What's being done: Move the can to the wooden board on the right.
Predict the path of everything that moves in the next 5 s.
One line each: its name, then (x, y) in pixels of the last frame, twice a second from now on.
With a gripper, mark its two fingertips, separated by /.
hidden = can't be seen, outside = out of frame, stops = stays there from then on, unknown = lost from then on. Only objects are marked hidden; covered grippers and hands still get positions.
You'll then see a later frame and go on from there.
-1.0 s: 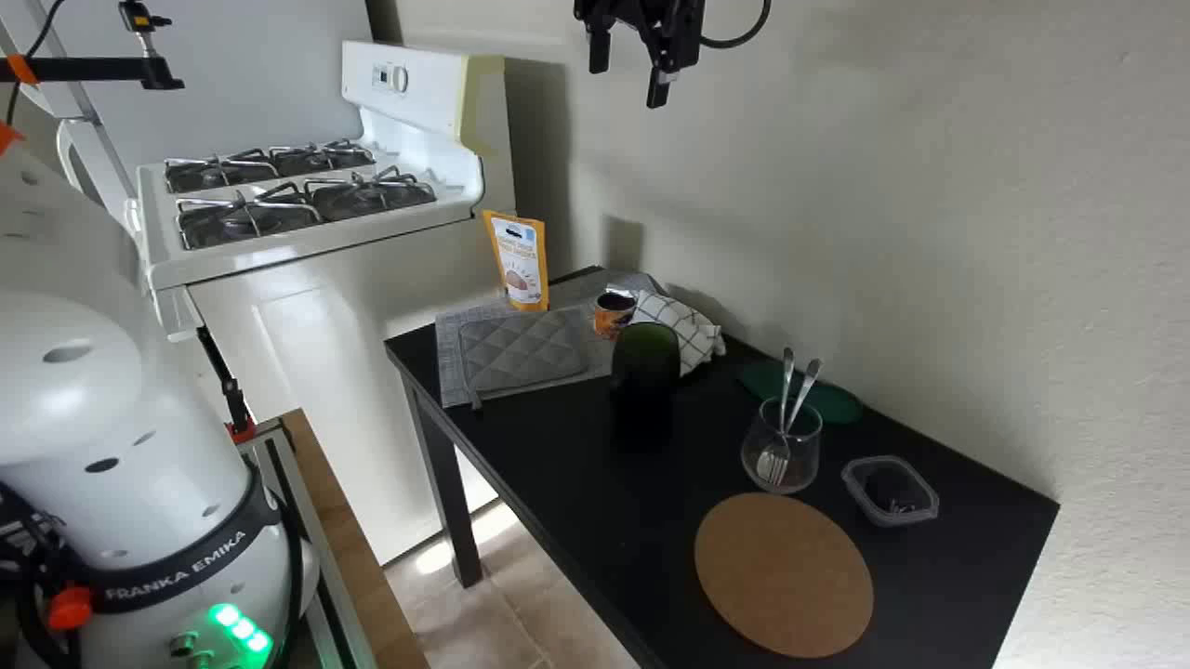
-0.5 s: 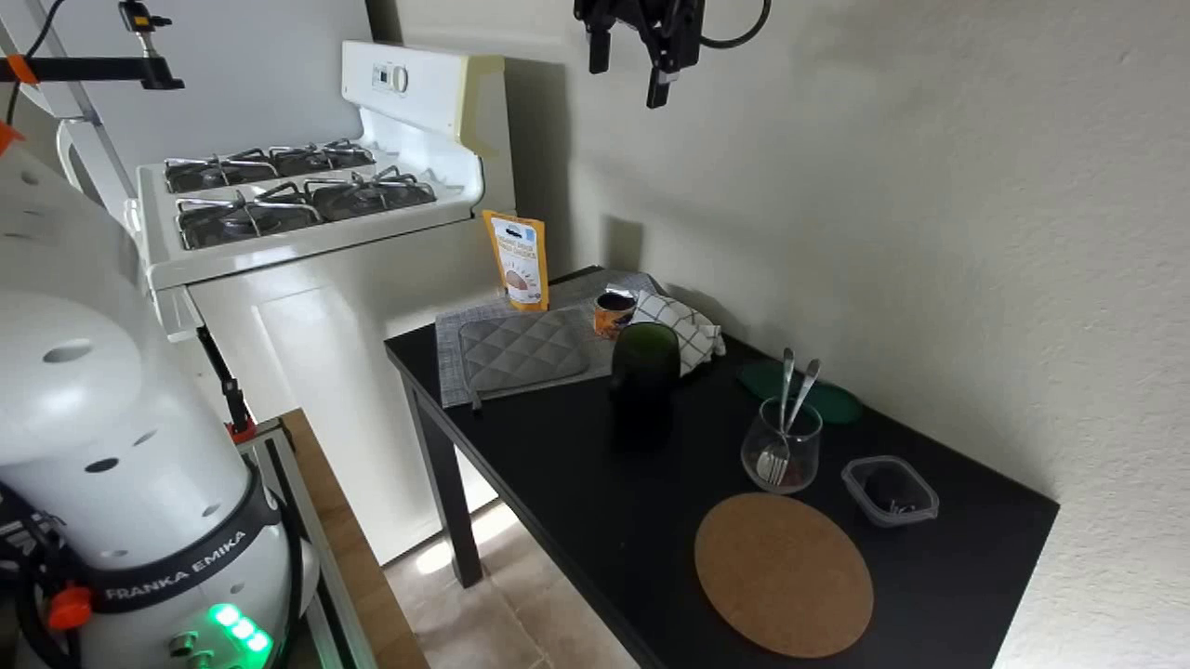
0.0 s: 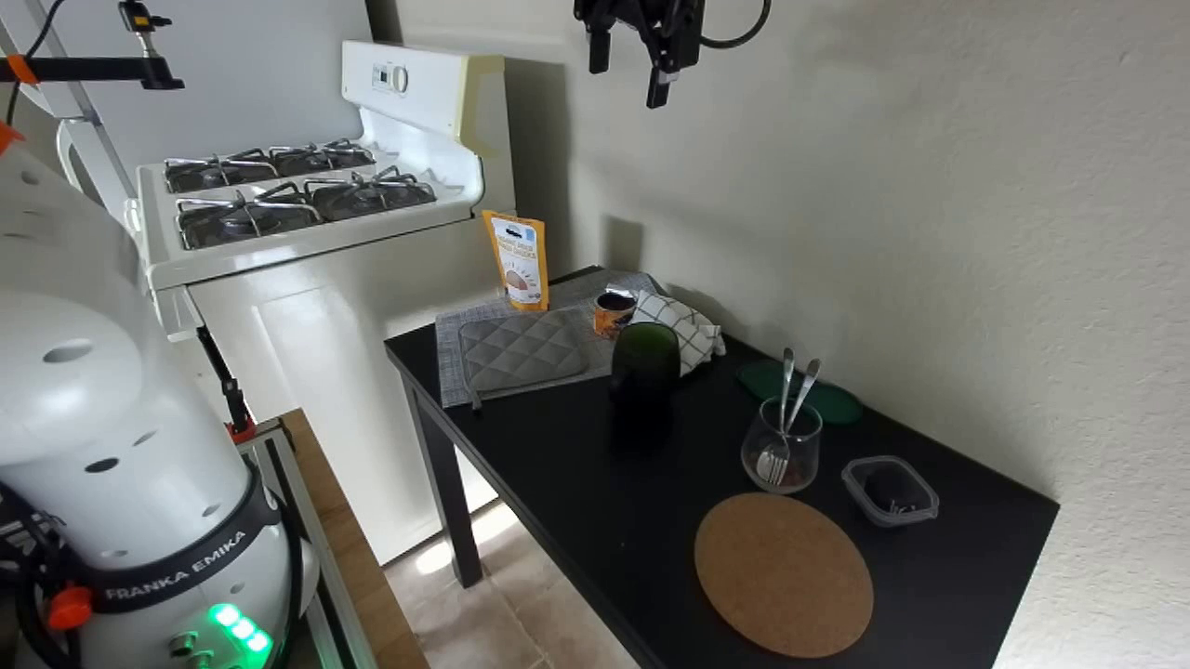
gripper: (657, 107)/(602, 77) (670, 126)/(612, 94) (665, 239)/(604, 199) (653, 261)/(598, 222) (646, 251)/(604, 221) (627, 274)/(596, 255) (628, 283)/(598, 263) (632, 311)/(608, 289) (636, 315)/(614, 293) (624, 320)/(614, 309) (621, 321)/(618, 318)

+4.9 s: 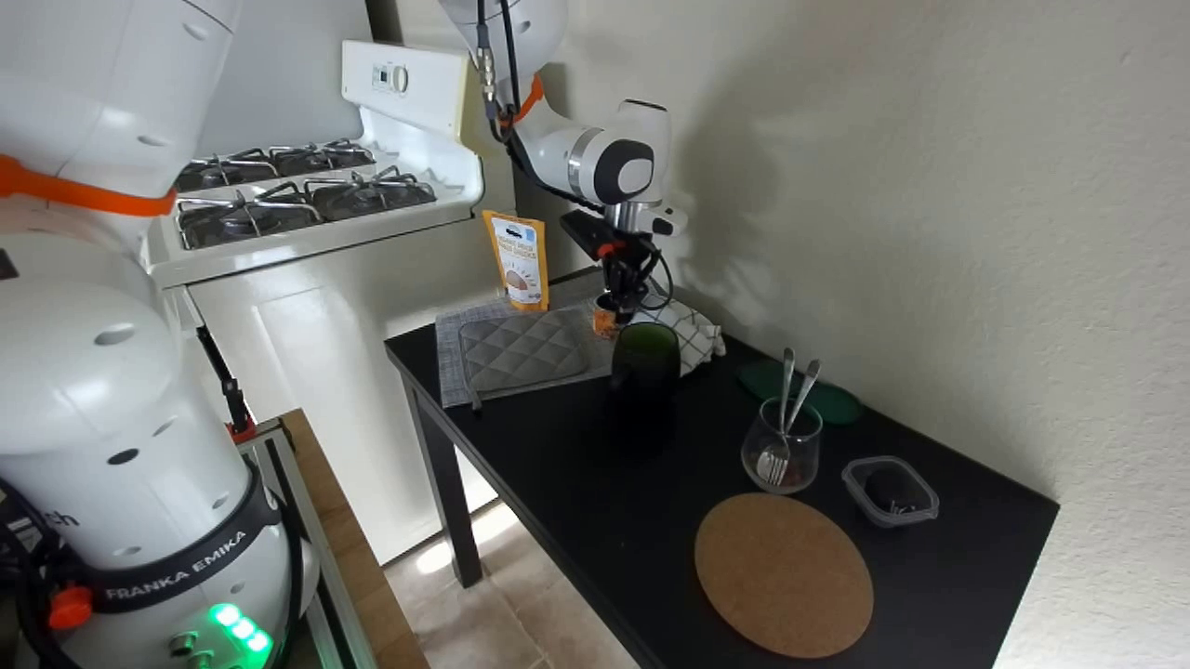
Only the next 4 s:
orange tin can: (614, 316) (607, 297) (623, 264) (640, 252) (666, 277) (705, 356) (710, 463) (759, 522) (801, 572)
gripper: (622, 322)/(617, 317) (619, 302)/(616, 300) (638, 266)/(635, 264) (649, 253)/(646, 250) (677, 274)/(675, 271) (703, 350)/(703, 346) (677, 493)/(683, 487) (716, 534)/(724, 529) (764, 561)/(773, 558)

